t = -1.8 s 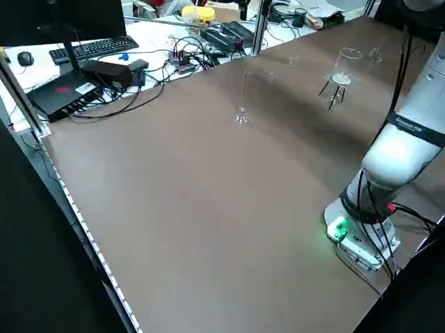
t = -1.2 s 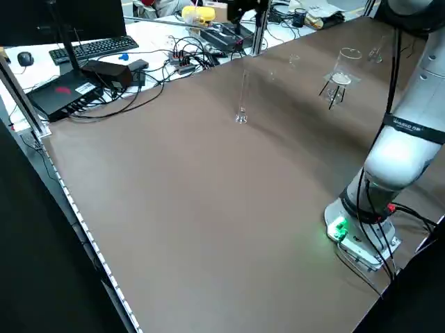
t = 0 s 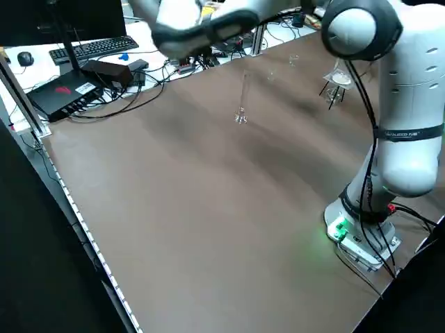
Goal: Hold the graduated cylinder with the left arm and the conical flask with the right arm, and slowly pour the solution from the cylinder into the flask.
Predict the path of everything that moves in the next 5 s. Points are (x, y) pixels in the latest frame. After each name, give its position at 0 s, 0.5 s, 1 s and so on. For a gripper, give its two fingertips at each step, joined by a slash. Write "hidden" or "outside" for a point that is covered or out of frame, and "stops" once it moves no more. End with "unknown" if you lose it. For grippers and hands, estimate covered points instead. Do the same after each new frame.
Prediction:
glass graduated cylinder: (243, 96) (243, 96) (243, 96) (243, 96) (243, 96) (243, 96) (243, 96) (243, 96) (243, 95) (246, 83) (249, 70)
left gripper: (213, 65)/(207, 56) (225, 79)/(218, 67) (237, 93)/(229, 79) (242, 96)/(234, 81) (247, 96)/(238, 82) (251, 97)/(242, 83) (251, 96)/(243, 85) (251, 94)/(245, 87) (250, 93)/(247, 89) (254, 81)/(250, 77) (258, 69)/(253, 65)
right gripper: outside outside outside outside outside (389, 18)/(403, 25) (386, 23)/(401, 31) (383, 27)/(398, 36) (380, 31)/(396, 40) (379, 33)/(394, 41) (378, 34)/(392, 42)

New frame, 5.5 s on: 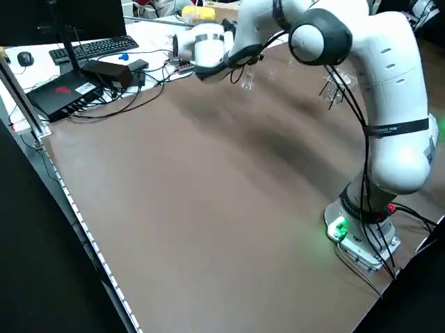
glass graduated cylinder: (251, 59) (272, 51) (294, 44) (309, 42) (315, 44) (317, 45) (320, 47) (322, 48) (324, 49) stops
left gripper: (262, 58)/(255, 53) (282, 51)/(276, 46) (301, 44)/(296, 40) (314, 45)/(310, 40) (319, 49)/(317, 42) (322, 50)/(319, 44) (324, 52)/(322, 45) (326, 53)/(325, 46) stops

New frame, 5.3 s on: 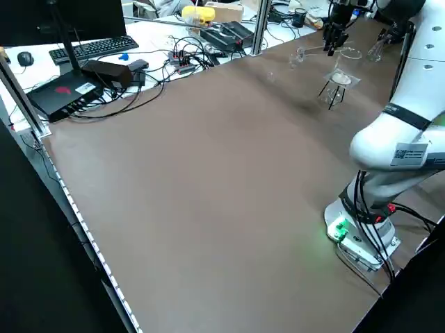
glass graduated cylinder: (326, 50) (325, 49) (325, 49) (324, 49) (324, 49) (324, 49) (325, 49) (326, 49) (324, 44) (322, 39) (302, 38)
glass conical flask: (375, 50) (375, 50) (377, 45) (378, 38) (380, 30) (381, 23) (382, 15) (381, 12) (378, 10) (376, 8) hidden
left gripper: (330, 56)/(328, 47) (329, 56)/(327, 47) (328, 56)/(327, 47) (328, 56)/(326, 47) (328, 56)/(326, 47) (327, 56)/(326, 47) (327, 56)/(326, 47) (329, 56)/(327, 47) (328, 50)/(326, 43) (328, 43)/(324, 37) (308, 43)/(305, 37)
right gripper: (378, 37)/(386, 42) (378, 37)/(386, 42) (379, 33)/(387, 37) (380, 25)/(388, 30) (381, 18)/(389, 23) (381, 11)/(390, 16) (382, 4)/(390, 9) (380, 2)/(388, 7) (376, 1)/(385, 6) (372, 1)/(381, 5) (370, 2)/(378, 7)

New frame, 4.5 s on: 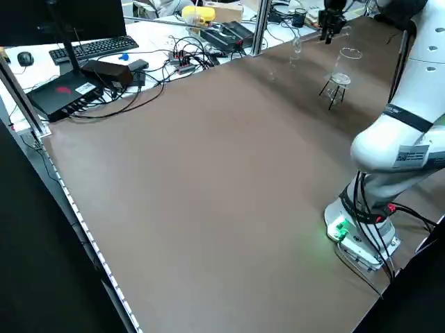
glass graduated cylinder: (322, 38) (301, 38) (280, 39) (268, 53) (258, 70) (248, 86) (246, 91) (245, 94) stops
glass conical flask: (375, 8) hidden hidden hidden hidden (378, 15) (375, 21) (372, 26) hidden hidden hidden
left gripper: (327, 43)/(324, 37) (307, 43)/(303, 37) (286, 44)/(282, 37) (276, 56)/(271, 50) (266, 71)/(261, 65) (257, 85)/(252, 81) (256, 89)/(250, 85) (255, 92)/(249, 88) (252, 94)/(246, 86) (249, 96)/(242, 83) (243, 88)/(235, 74)
right gripper: (372, 1)/(380, 5) (370, 2)/(377, 7) (367, 3)/(374, 9) (367, 6)/(373, 13) (366, 9)/(373, 16) (366, 12)/(372, 19) (364, 18)/(371, 25) (361, 25)/(369, 31) (360, 29)/(368, 35) (358, 34)/(366, 39) (356, 37)/(365, 42)

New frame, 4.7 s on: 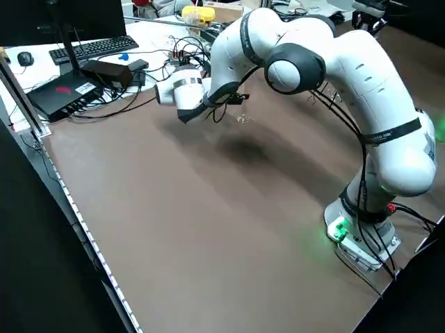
glass conical flask: hidden hidden hidden hidden hidden (360, 28) (362, 20) (365, 11) (367, 8) (371, 9) (375, 18)
left gripper: (248, 96)/(241, 83) (240, 84)/(232, 70) (245, 59)/(230, 50) (256, 48)/(236, 43) (268, 42)/(245, 40) (276, 36)/(251, 37) (277, 32)/(253, 33) (278, 27)/(255, 29) (278, 24)/(256, 26) (278, 22)/(256, 23) (277, 20)/(256, 21)
right gripper: (357, 35)/(366, 41) (356, 37)/(364, 43) (355, 37)/(363, 43) (354, 36)/(363, 42) (353, 35)/(362, 40) (353, 31)/(363, 35) (356, 21)/(366, 25) (359, 11)/(369, 16) (362, 5)/(372, 9) (367, 3)/(376, 6) (372, 9)/(381, 13)

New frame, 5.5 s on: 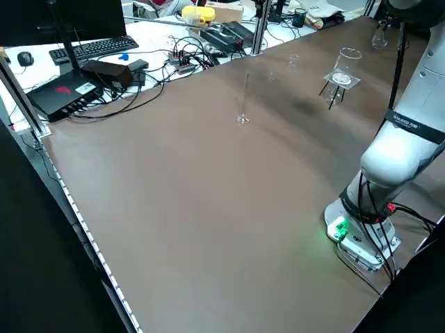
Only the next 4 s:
glass conical flask: (380, 37) (378, 49) (377, 53) stops
right gripper: (378, 24)/(387, 28) (378, 36)/(386, 41) (376, 39)/(387, 45) (374, 40)/(388, 46) outside outside outside outside outside

